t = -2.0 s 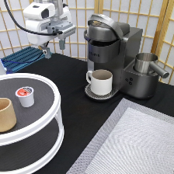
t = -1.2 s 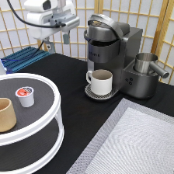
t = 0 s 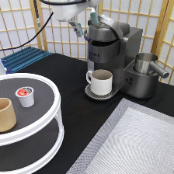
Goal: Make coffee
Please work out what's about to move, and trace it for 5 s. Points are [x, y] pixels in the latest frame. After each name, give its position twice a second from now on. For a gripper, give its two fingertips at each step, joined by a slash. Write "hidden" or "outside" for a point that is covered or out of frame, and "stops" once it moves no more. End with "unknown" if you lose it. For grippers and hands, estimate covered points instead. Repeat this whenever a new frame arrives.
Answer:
grey coffee machine lid with handle: [105, 29] [105, 28] [105, 23] [107, 20] [108, 17] stops
robot gripper: [80, 36]/[95, 23] [83, 34]/[98, 21] [85, 23]/[99, 10] [86, 13]/[102, 4] [88, 6]/[107, 0] [89, 4]/[108, 0] [84, 0]/[105, 0] [70, 17]/[92, 11] [54, 38]/[79, 33] [44, 51]/[71, 46] [37, 58]/[63, 55]

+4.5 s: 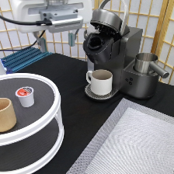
white coffee pod with red label: [26, 97] [26, 97] [26, 97] [26, 97] [26, 97] [26, 97] [26, 97] [26, 97] [26, 97] [27, 91] [37, 81]
robot gripper: [44, 51]/[71, 46] [37, 58]/[63, 55] [29, 65]/[55, 65] [22, 71]/[47, 75] [20, 75]/[42, 82] [18, 82]/[39, 91] [14, 87]/[34, 97] [13, 90]/[33, 101] [14, 91]/[33, 102] [20, 88]/[34, 96] [29, 79]/[44, 85]

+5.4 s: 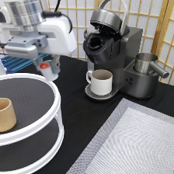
white coffee pod with red label: [49, 71] [64, 58] [74, 41] [82, 31] [87, 28] [89, 31] [91, 34] [92, 38] [92, 41] [92, 42] [94, 41]
robot gripper: [40, 69]/[56, 73] [55, 57]/[70, 59] [65, 41]/[79, 42] [74, 30]/[87, 32] [81, 26]/[93, 29] [83, 30]/[95, 33] [86, 32]/[97, 36] [87, 36]/[98, 40] [87, 39]/[98, 44] [87, 40]/[99, 45] [88, 41]/[100, 46]

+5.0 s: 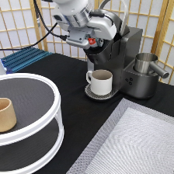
white coffee pod with red label: [94, 41] [95, 41] [95, 41] [95, 41] [94, 41] [94, 41] [94, 41] [95, 40] [100, 41] [101, 43] [101, 43]
grey coffee machine lid with handle: [108, 17] [108, 17] [108, 17] [108, 17] [108, 17] [108, 17] [108, 17] [108, 18] [106, 24] [105, 27] [105, 28]
robot gripper: [88, 41]/[100, 46] [89, 41]/[101, 46] [87, 40]/[104, 47] [79, 40]/[97, 48] [80, 25]/[96, 31] [89, 5]/[108, 7] [94, 1]/[112, 3] [92, 10]/[110, 12] [91, 20]/[108, 23] [88, 24]/[105, 28] [87, 14]/[106, 19]

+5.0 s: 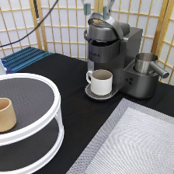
grey coffee machine lid with handle: [105, 28] [105, 28] [105, 28] [104, 33] stops
robot gripper: [87, 14]/[106, 19] [90, 3]/[110, 4] [90, 14]/[110, 17] [86, 27]/[105, 34] [86, 41]/[104, 49] [83, 52]/[103, 61] [81, 64]/[101, 72] [82, 59]/[103, 67] [77, 40]/[104, 44] [82, 14]/[109, 13] [88, 9]/[115, 8]

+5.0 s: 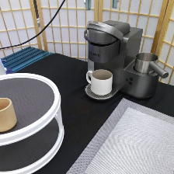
grey coffee machine lid with handle: [104, 33] [104, 33] [104, 35] [104, 35] [105, 28] [105, 29] [104, 36] [104, 36] [104, 34] [104, 34] [104, 35]
robot gripper: [88, 9]/[115, 8] [89, 20]/[112, 24] [91, 26]/[111, 31] [92, 27]/[108, 36] [93, 9]/[111, 15] [86, 8]/[104, 16] [91, 24]/[108, 31] [90, 26]/[108, 30] [89, 16]/[110, 20] [87, 15]/[110, 18] [88, 24]/[110, 29]

